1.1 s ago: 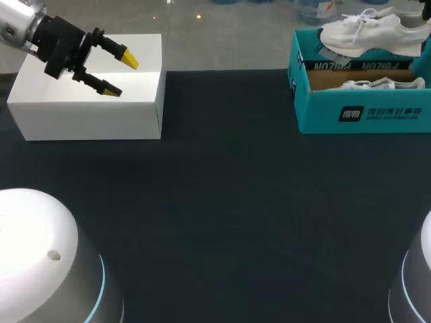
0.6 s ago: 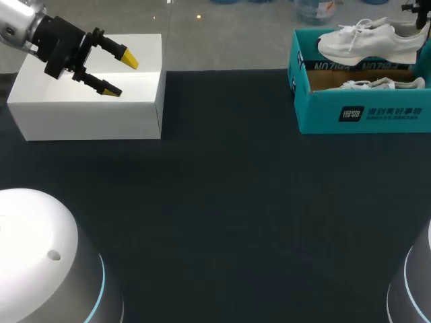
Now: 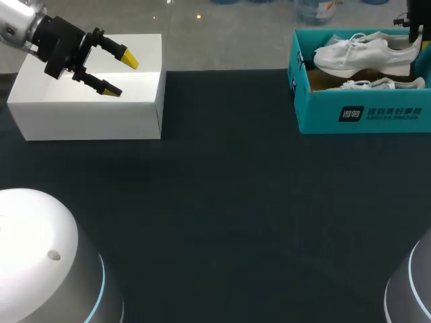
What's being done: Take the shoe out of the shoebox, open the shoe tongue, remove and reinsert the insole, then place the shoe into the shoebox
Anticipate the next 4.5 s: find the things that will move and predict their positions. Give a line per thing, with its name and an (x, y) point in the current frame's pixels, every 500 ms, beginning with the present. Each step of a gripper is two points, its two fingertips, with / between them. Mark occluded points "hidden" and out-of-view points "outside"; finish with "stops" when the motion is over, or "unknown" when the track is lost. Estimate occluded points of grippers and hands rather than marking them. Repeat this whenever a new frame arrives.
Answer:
white sneaker: (368, 55) (364, 65) (363, 69) (362, 72) stops
robot's left gripper: (137, 68)/(122, 93) (137, 68)/(122, 93) (137, 68)/(122, 93) (137, 68)/(122, 93) (137, 68)/(122, 93) (137, 68)/(122, 93) (137, 68)/(122, 93) (145, 49)/(129, 79) (124, 26)/(111, 60) (108, 25)/(106, 59)
robot's right gripper: (417, 49)/(421, 48) (413, 61)/(416, 61) (410, 71)/(413, 70) (403, 67)/(422, 66) (395, 44)/(427, 45) (389, 35)/(422, 38) (386, 49)/(421, 51) (387, 49)/(421, 52) (386, 51)/(420, 54) (384, 66)/(419, 69)

